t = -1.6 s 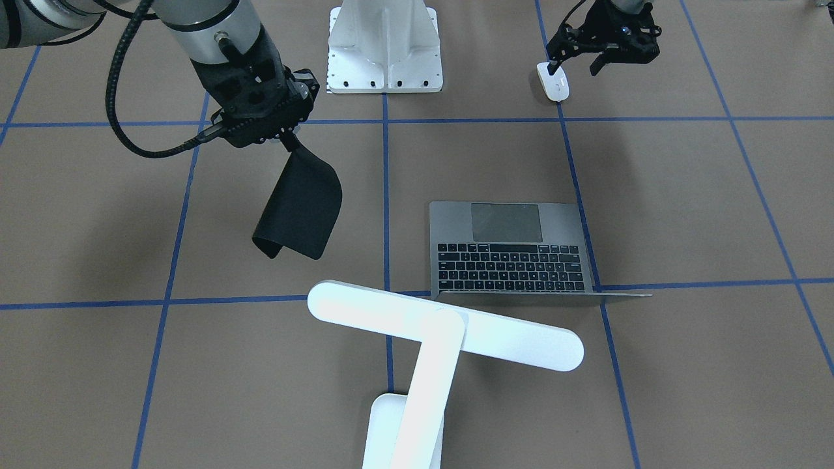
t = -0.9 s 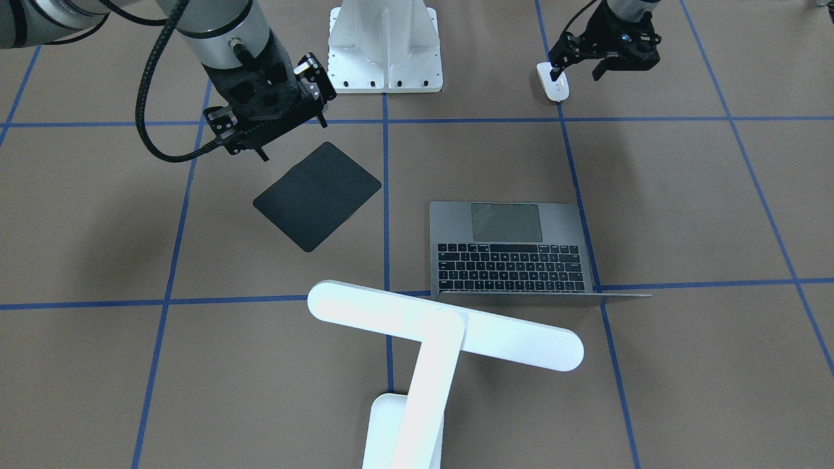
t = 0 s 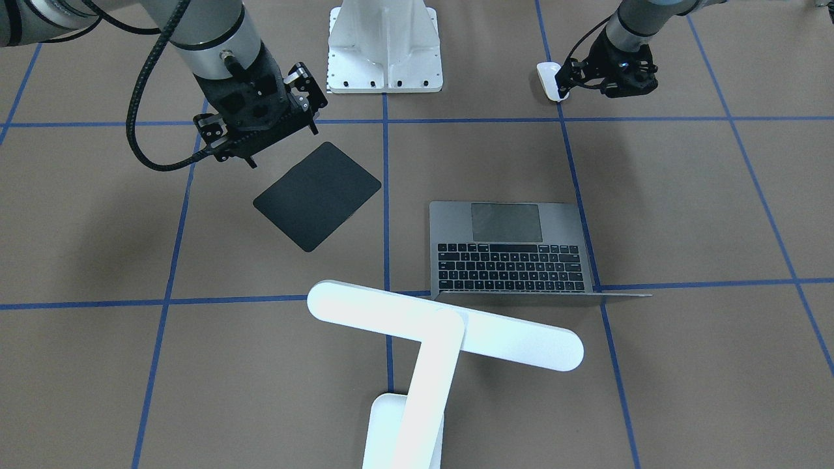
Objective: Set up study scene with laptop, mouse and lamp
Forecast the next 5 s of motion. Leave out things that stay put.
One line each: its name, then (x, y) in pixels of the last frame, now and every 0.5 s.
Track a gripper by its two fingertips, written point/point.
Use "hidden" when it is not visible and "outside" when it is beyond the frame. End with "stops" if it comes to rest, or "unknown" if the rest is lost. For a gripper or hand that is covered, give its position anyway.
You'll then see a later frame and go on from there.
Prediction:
white computer mouse: (553, 82) (553, 82) (553, 82) (553, 82) (553, 82) (553, 82) (553, 82) (553, 82) (553, 81) (543, 88) (518, 106)
robot's left gripper: (601, 91)/(563, 94) (599, 87)/(563, 94) (590, 82)/(553, 88) (582, 84)/(547, 89) (577, 81)/(542, 85) (573, 78)/(541, 81) (569, 78)/(542, 81) (567, 78)/(542, 81) (565, 77)/(540, 79) (560, 77)/(535, 78) (533, 95)/(507, 94)
robot's right gripper: (311, 133)/(256, 163) (298, 136)/(243, 165) (282, 142)/(227, 168) (282, 142)/(227, 168) (283, 140)/(229, 166) (284, 141)/(229, 167) (284, 140)/(229, 166) (283, 141)/(229, 167) (283, 141)/(229, 167) (275, 142)/(220, 167) (259, 140)/(203, 164)

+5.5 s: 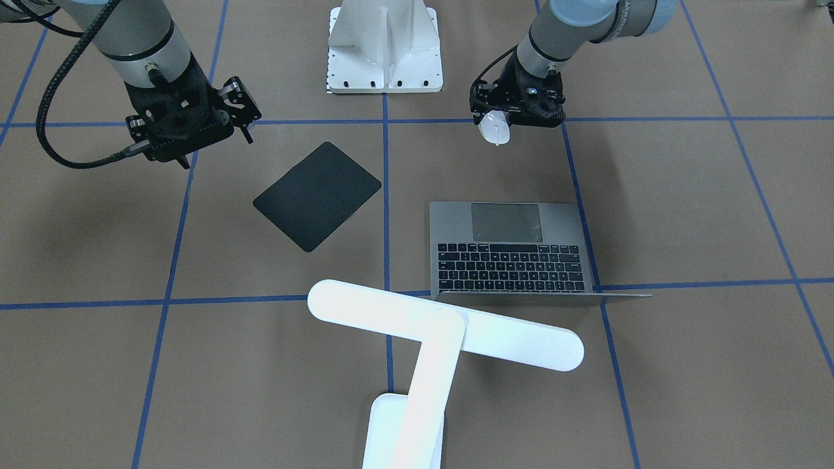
white computer mouse: (493, 125) (452, 145) (412, 165) (377, 184) (355, 201) (332, 218) (323, 224) stops
robot's left gripper: (507, 122)/(478, 120) (476, 141)/(446, 139) (433, 162)/(402, 160) (387, 183)/(355, 183) (354, 199)/(322, 199) (343, 203)/(310, 203) (341, 199)/(307, 198) (382, 181)/(336, 177) (474, 159)/(427, 152) (558, 166)/(510, 157) (689, 181)/(639, 170)
robot's right gripper: (248, 141)/(191, 164) (244, 142)/(186, 164) (232, 141)/(174, 164) (213, 147)/(153, 168) (196, 153)/(134, 174) (189, 156)/(128, 177) (188, 156)/(127, 178) (177, 160)/(114, 180) (131, 189)/(60, 205) (73, 217)/outside (56, 216)/outside

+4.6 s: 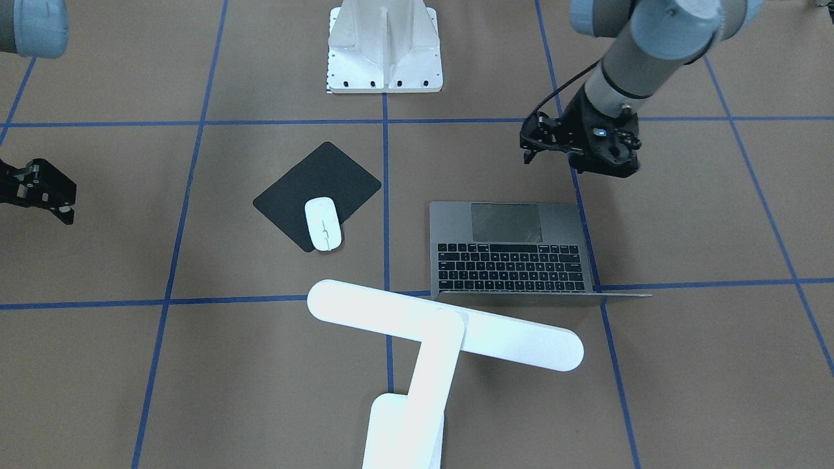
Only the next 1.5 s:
robot's left gripper: (575, 169)/(527, 159) (710, 181)/(660, 171) outside/(795, 179) outside
robot's right gripper: (70, 218)/outside (45, 216)/outside outside outside

